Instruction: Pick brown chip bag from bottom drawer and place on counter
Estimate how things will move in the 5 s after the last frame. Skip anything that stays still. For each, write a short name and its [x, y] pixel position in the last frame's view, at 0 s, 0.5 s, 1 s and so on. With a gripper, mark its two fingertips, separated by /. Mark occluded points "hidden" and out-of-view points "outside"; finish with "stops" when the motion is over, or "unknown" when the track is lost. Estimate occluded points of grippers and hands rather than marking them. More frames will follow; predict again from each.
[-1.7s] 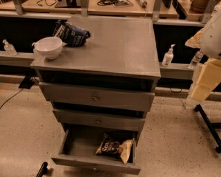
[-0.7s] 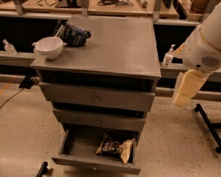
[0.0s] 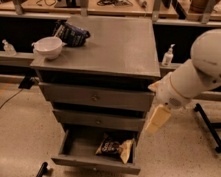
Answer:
robot gripper with yellow fingers: [148, 87]/[147, 132] [147, 85]/[142, 131] [142, 88]/[134, 132] [134, 102]/[123, 140] [128, 114]/[118, 150] [124, 123]/[116, 160] [121, 128]/[113, 164] [118, 127]/[111, 161] [115, 128]/[107, 161] [113, 134]/[104, 165] [114, 138]/[103, 168]

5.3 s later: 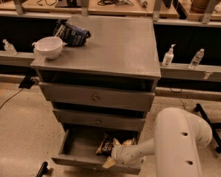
brown chip bag: [115, 147] [115, 147] [115, 147] [115, 147] [115, 147] [115, 147] [115, 148] [112, 145] [106, 146] [110, 149] [114, 146]
robot gripper with yellow fingers: [114, 138]/[104, 167] [115, 136]/[104, 164] [115, 134]/[104, 161] [118, 135]/[108, 159] [122, 135]/[113, 156] [120, 141]/[116, 154] [119, 147]/[119, 152] [118, 144]/[117, 149] [115, 142]/[113, 151] [119, 144]/[118, 153] [123, 139]/[124, 149]

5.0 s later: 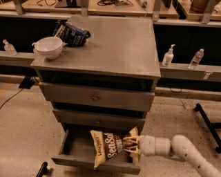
brown chip bag: [114, 146] [122, 131] [130, 116] [137, 106] [145, 90] [150, 78] [150, 76] [146, 68] [138, 54] [135, 55] [132, 55]
robot gripper with yellow fingers: [123, 139]/[124, 149] [132, 123]/[134, 134] [141, 108]/[143, 118] [148, 95]/[151, 107] [156, 79]/[157, 90] [161, 66]/[160, 76] [160, 65]/[159, 75] [157, 57]/[155, 66] [151, 42]/[149, 52] [148, 37]/[142, 52] [145, 32]/[136, 53]

